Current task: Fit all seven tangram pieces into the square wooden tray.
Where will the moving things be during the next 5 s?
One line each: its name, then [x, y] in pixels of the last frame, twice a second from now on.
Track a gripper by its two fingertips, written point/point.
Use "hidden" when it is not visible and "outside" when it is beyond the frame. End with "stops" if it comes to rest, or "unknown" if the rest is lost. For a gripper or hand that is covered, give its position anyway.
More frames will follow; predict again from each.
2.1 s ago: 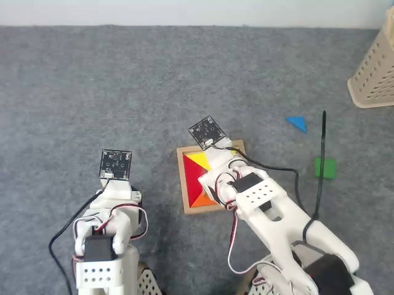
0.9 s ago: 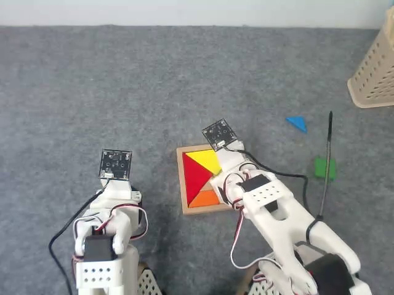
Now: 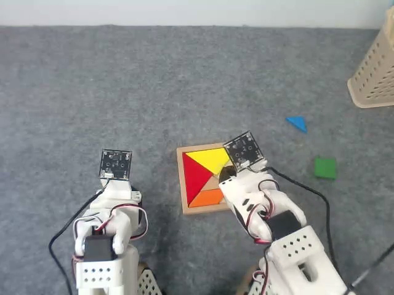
green square piece: [326, 168] [326, 168] [326, 168] [326, 168] hidden hidden hidden [326, 168] [322, 168] [307, 168] hidden
right gripper: [225, 170]/[231, 167] [225, 171]/[231, 168] [226, 175]/[231, 171] [289, 173]/[297, 170] [303, 169]/[319, 167] [313, 165]/[335, 163] [306, 164]/[332, 161] [312, 166]/[337, 166] [312, 167]/[333, 166] [286, 168]/[305, 164] [230, 175]/[243, 160]

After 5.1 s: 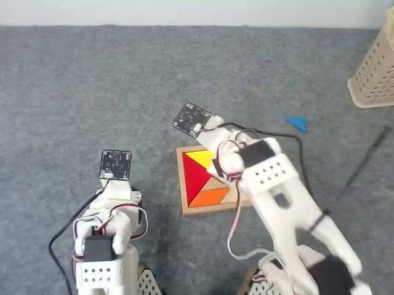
right gripper: [222, 176]/[235, 160] [221, 179]/[234, 163] [221, 179]/[234, 163] [222, 180]/[234, 164] [222, 182]/[235, 166] [222, 182]/[235, 166] [223, 181]/[236, 166] [225, 180]/[239, 165] stops

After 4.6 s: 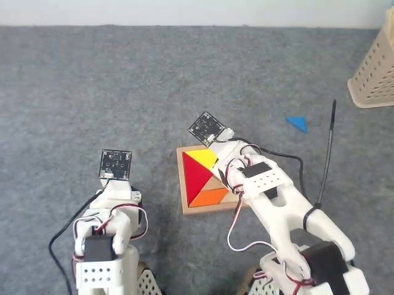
right gripper: [225, 183]/[240, 168] [225, 183]/[240, 168] [225, 183]/[239, 168] [225, 183]/[239, 168] [225, 183]/[239, 168] [225, 183]/[239, 168] [225, 181]/[243, 167] [226, 180]/[244, 165] [243, 184]/[261, 170] [261, 195]/[279, 182] [261, 197]/[279, 183]

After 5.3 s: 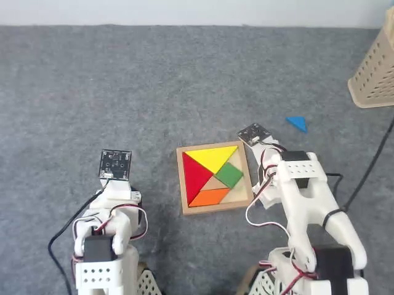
purple triangle piece: hidden hidden [267, 190] [265, 189] [267, 190] [278, 191] [278, 189] [278, 187] [266, 186] [247, 185] [227, 183]
right gripper: [261, 196]/[279, 183] [261, 195]/[280, 182] [258, 187]/[278, 184] [257, 187]/[274, 184] [259, 187]/[276, 184] [270, 188]/[286, 185] [270, 186]/[287, 184] [270, 185]/[287, 182] [258, 184]/[275, 181] [239, 184]/[255, 181] [219, 184]/[235, 181]

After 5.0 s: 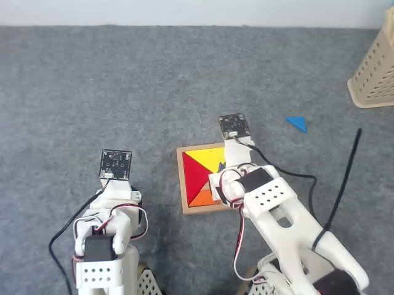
purple triangle piece: [227, 183] [229, 189] [233, 191] [236, 192] stops
right gripper: [219, 184]/[235, 181] [222, 186]/[238, 187] [227, 187]/[243, 189] [229, 188]/[245, 190] [232, 188]/[250, 189] [236, 187]/[254, 187] [239, 185]/[255, 183] [242, 188]/[254, 186] stops

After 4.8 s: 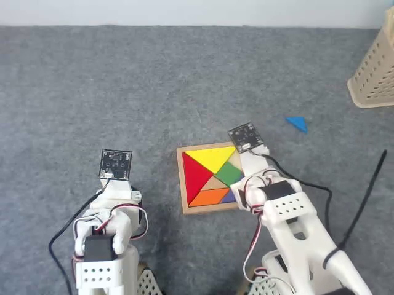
small blue triangle piece: [298, 123] [298, 123] hidden hidden [297, 123] [280, 130] [262, 136] hidden hidden hidden [257, 139]
right gripper: [238, 192]/[247, 189] [247, 187]/[257, 184] [267, 160]/[278, 151] [286, 132]/[298, 117] [291, 129]/[300, 119] [280, 134]/[286, 125] [263, 142]/[267, 131] [255, 144]/[263, 138] [254, 143]/[264, 140] [253, 140]/[264, 138] [253, 138]/[264, 135]

